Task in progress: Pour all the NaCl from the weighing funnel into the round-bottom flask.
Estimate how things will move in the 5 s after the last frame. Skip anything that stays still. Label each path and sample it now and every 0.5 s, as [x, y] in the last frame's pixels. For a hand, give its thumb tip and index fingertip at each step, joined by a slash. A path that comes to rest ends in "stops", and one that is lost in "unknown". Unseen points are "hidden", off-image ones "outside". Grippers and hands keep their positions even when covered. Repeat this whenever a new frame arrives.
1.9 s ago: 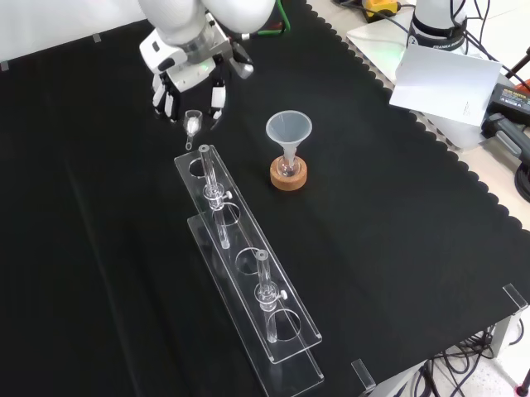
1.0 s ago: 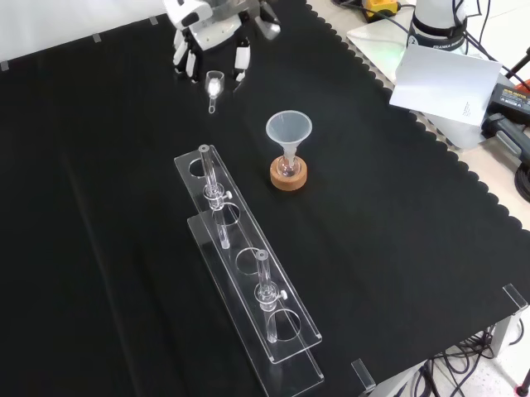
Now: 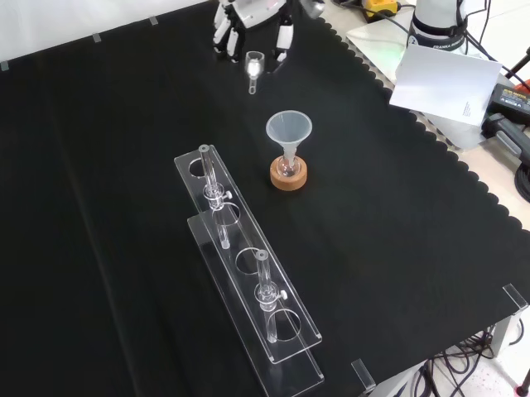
glass weighing funnel: [254, 69] [277, 65] [287, 75] [287, 79] [285, 83] [285, 86] [286, 87] [288, 78] [287, 75] [278, 77] [287, 84]
five-fingered robot hand: [272, 66]/[241, 61] [294, 62]/[263, 58] [304, 70]/[274, 69] [303, 74]/[273, 74] [302, 77]/[272, 79] [301, 80]/[271, 84] [301, 80]/[271, 84] [304, 72]/[274, 74] [303, 69]/[273, 72] [294, 71]/[264, 74] [303, 79]/[273, 82]

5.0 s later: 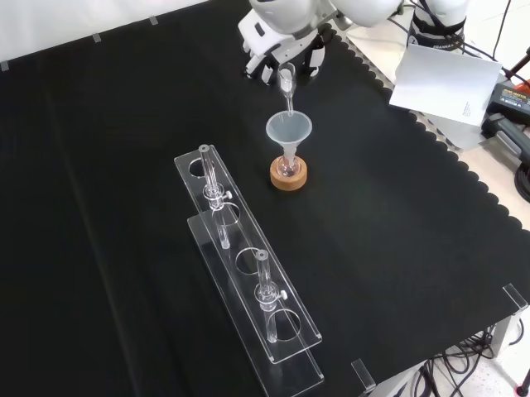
five-fingered robot hand: [303, 79]/[273, 82] [304, 80]/[274, 84] [305, 82]/[275, 86] [305, 82]/[275, 87] [304, 81]/[274, 85] [302, 80]/[274, 85] [302, 79]/[274, 85] [301, 79]/[274, 86] [299, 77]/[271, 84] [301, 86]/[273, 93] [302, 88]/[275, 95]

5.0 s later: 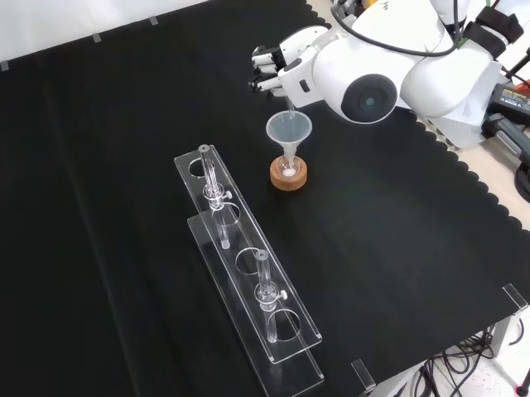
glass weighing funnel: [288, 93] [287, 93] [286, 92] [286, 93] [286, 92] [287, 90] [289, 88] [290, 86] [287, 78] [281, 68] [274, 59]
five-fingered robot hand: [302, 88]/[275, 95] [301, 87]/[274, 94] [300, 86]/[273, 95] [300, 87]/[273, 96] [301, 86]/[274, 94] [301, 84]/[274, 92] [303, 82]/[275, 89] [305, 80]/[276, 85] [303, 73]/[273, 76] [298, 63]/[267, 64] [291, 55]/[260, 53]

